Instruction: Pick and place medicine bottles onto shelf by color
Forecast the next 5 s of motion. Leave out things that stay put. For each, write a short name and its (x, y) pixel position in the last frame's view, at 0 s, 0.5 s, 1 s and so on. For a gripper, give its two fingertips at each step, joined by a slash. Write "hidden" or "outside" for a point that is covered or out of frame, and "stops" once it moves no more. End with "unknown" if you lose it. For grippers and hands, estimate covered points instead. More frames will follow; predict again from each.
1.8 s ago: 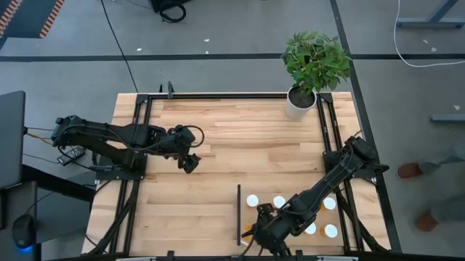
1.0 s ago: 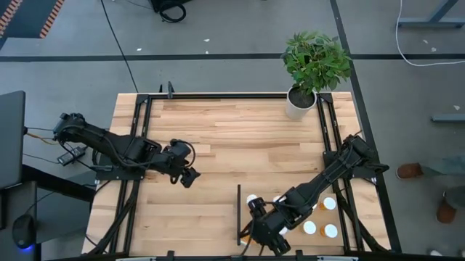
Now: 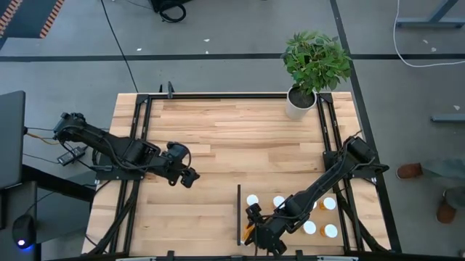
orange medicine bottle with white cap: (248, 235) (248, 235) (248, 236) (249, 235) (251, 235) (259, 232) (263, 219) (261, 198) (260, 183) stops
robot's left gripper: (187, 168)/(199, 176) (187, 167)/(200, 176) (187, 167)/(200, 175) (187, 168)/(200, 175) (187, 167)/(199, 175) (188, 167)/(200, 176) (210, 163)/(215, 178) (225, 134)/(226, 164) (252, 161)/(243, 187) (255, 172)/(243, 196) (260, 172)/(250, 195)
robot's right gripper: (259, 245)/(249, 228) (255, 246)/(245, 229) (253, 246)/(243, 230) (255, 249)/(246, 236) (253, 246)/(246, 235) (259, 242)/(253, 232) (263, 216)/(261, 203) (257, 180)/(259, 168) (257, 192)/(257, 179) stops

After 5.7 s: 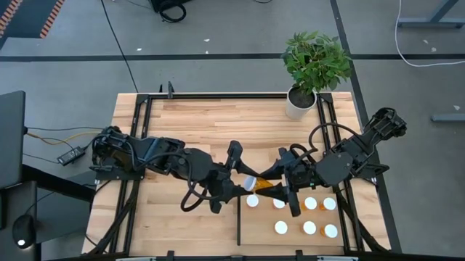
orange medicine bottle with white cap: (258, 185) (254, 169) (249, 150) hidden hidden hidden hidden (244, 155) stops
robot's left gripper: (259, 176)/(253, 191) (257, 166)/(252, 181) (248, 136)/(249, 149) (244, 141)/(249, 150) (240, 149)/(246, 157) (241, 150)/(246, 158) (240, 148)/(249, 160) (245, 142)/(256, 156) (229, 130)/(238, 145) (195, 124)/(203, 138) (176, 137)/(187, 144)
robot's right gripper: (256, 192)/(255, 179) (268, 181)/(268, 166) (288, 166)/(288, 153) (292, 167)/(294, 153) (292, 167)/(294, 153) (289, 163)/(292, 151) (286, 158)/(290, 146) (284, 153)/(289, 142) (284, 146)/(290, 133) (273, 158)/(275, 144) (251, 160)/(250, 146)

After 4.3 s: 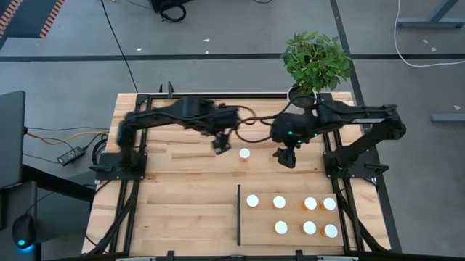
orange medicine bottle with white cap: (244, 155) (244, 155) (244, 155) (244, 155) hidden (244, 154) (244, 154) (250, 154) (268, 163) (278, 191) hidden
robot's left gripper: (217, 123)/(224, 138) (181, 132)/(192, 140) (178, 141)/(189, 148) (177, 142)/(188, 149) (177, 142)/(188, 149) (177, 142)/(188, 149) (177, 141)/(188, 148) (176, 141)/(188, 148) (178, 139)/(189, 147) (181, 139)/(192, 146) (182, 140)/(192, 147)
robot's right gripper: (274, 156)/(277, 142) (258, 159)/(258, 145) (246, 162)/(245, 149) (244, 160)/(244, 145) (247, 166)/(248, 151) (244, 163)/(246, 148) (243, 161)/(245, 150) (249, 160)/(250, 151) (267, 172)/(268, 160) (273, 205)/(273, 192) (268, 229)/(267, 214)

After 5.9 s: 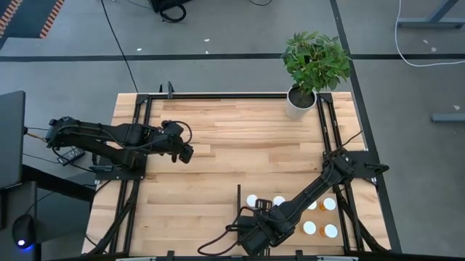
robot's left gripper: (181, 140)/(192, 148) (181, 140)/(192, 148) (181, 140)/(192, 148) (181, 140)/(192, 148) (181, 140)/(192, 148) (181, 140)/(192, 148) (182, 141)/(193, 149) (194, 140)/(194, 141) (188, 145)/(188, 145) (188, 149)/(188, 149) (180, 149)/(180, 149)
robot's right gripper: (255, 237)/(256, 223) (255, 238)/(257, 225) (251, 236)/(253, 223) (250, 235)/(252, 221) (249, 238)/(252, 220) (252, 239)/(255, 219) (264, 216)/(269, 196) (284, 147)/(285, 144) (280, 149)/(280, 149) (280, 144)/(280, 144) (281, 142)/(281, 142)

